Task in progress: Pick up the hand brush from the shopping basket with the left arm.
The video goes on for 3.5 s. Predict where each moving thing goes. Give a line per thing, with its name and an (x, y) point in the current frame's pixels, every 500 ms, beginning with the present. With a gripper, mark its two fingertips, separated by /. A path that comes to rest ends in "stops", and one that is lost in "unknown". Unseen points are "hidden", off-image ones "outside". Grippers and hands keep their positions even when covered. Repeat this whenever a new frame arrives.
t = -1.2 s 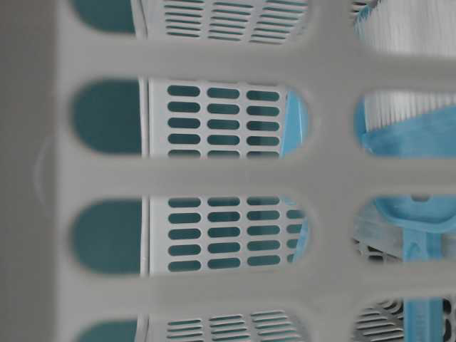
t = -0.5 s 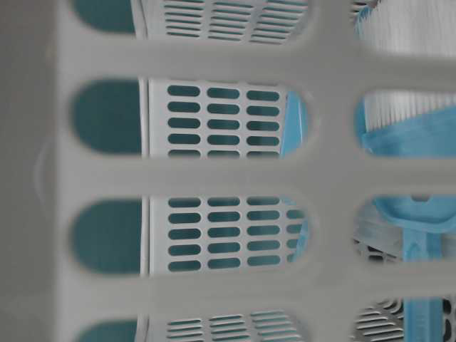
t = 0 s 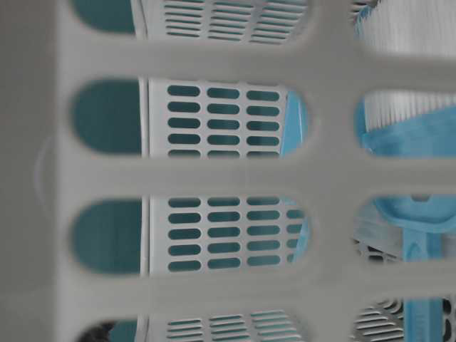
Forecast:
blue hand brush with white bristles: (417, 148) (417, 148) (417, 148) (417, 148) (417, 148) (411, 142) (392, 123) hidden
black robot gripper: outside outside (403, 329)/(374, 296) (452, 327)/(424, 287) (447, 328)/(436, 294) (429, 316)/(421, 299) (399, 314)/(392, 296) outside

